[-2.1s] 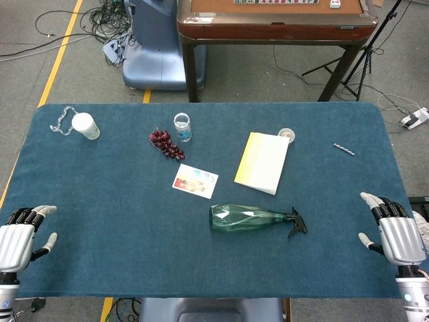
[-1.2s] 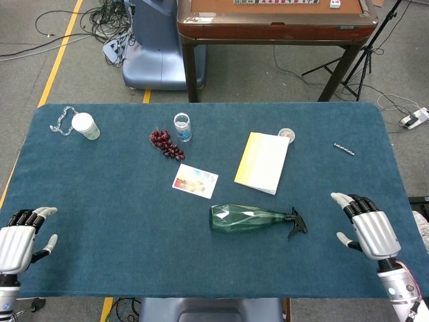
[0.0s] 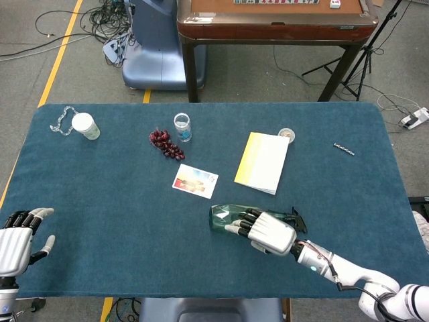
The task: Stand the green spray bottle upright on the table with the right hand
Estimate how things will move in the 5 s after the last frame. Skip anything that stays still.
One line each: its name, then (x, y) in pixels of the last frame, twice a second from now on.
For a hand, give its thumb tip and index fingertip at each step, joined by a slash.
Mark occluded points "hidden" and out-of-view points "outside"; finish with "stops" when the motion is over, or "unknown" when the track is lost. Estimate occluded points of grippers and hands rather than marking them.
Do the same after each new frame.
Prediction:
green spray bottle: (255, 219) (255, 219) (255, 218) (259, 220) (267, 208) (267, 207) (267, 207) (267, 207) (260, 207) (237, 207) (228, 207)
right robot hand: (252, 243)/(225, 227) (243, 250)/(215, 239) (238, 246)/(211, 238) (237, 228)/(213, 217) (248, 199)/(226, 185) (264, 202)/(241, 185) (276, 219)/(253, 203) (274, 223)/(252, 210) (263, 222)/(240, 211) (240, 222)/(216, 212) (231, 227)/(208, 219)
human hand: outside outside outside outside outside outside outside outside outside (8, 177)/(21, 203) (21, 167)/(36, 188)

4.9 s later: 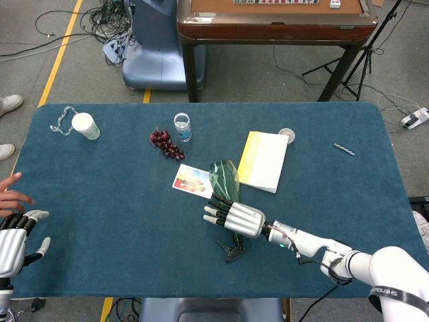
green spray bottle: (228, 207) (230, 207) (230, 207) (234, 195) (228, 187) (226, 181) (235, 180) (234, 182) (230, 183) stops
right robot hand: (230, 227)/(204, 217) (233, 229)/(222, 224) (233, 229)/(221, 224) (232, 221)/(218, 213) (230, 209)/(217, 193) (228, 196)/(223, 178) (236, 188)/(232, 171) (236, 189)/(232, 172) (236, 192)/(229, 165) (239, 195)/(229, 163) (249, 197)/(240, 163)
human hand: (20, 174)/(34, 202) (25, 148)/(43, 148) outside outside outside outside outside outside outside outside outside

